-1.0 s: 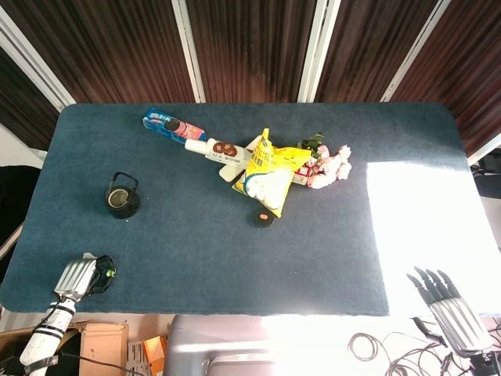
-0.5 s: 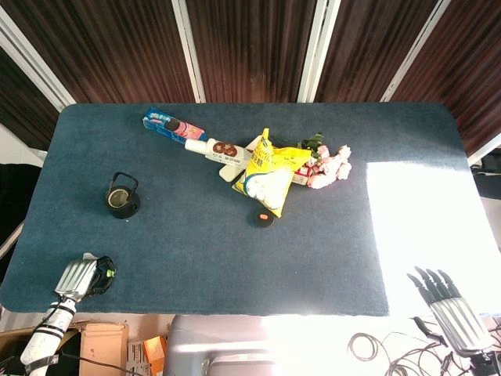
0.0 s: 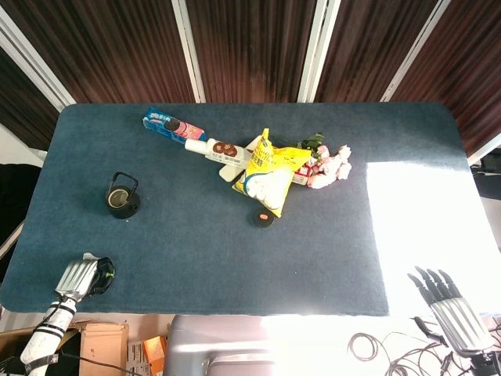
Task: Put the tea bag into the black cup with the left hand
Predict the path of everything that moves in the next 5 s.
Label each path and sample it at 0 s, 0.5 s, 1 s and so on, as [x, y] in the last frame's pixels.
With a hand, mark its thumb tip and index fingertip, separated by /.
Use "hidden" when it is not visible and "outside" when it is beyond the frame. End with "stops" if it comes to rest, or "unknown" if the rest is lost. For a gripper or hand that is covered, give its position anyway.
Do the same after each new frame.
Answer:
white tea bag with green tag: [90, 260] [90, 260] hidden [92, 262] [130, 215] [114, 189] [117, 198] stops
left robot hand: [113, 275]/[113, 270] [113, 276]/[112, 272] [111, 268]/[110, 264] [100, 237]/[99, 233] [88, 195]/[87, 190] [97, 172]/[96, 167] [104, 188]/[103, 184] [117, 223]/[118, 214] [127, 250]/[132, 227] [120, 241]/[122, 202] [109, 227]/[110, 197]
right robot hand: [416, 318]/[408, 273] [416, 318]/[408, 273] [416, 317]/[409, 273] [417, 316]/[410, 273] [420, 314]/[415, 270] stops

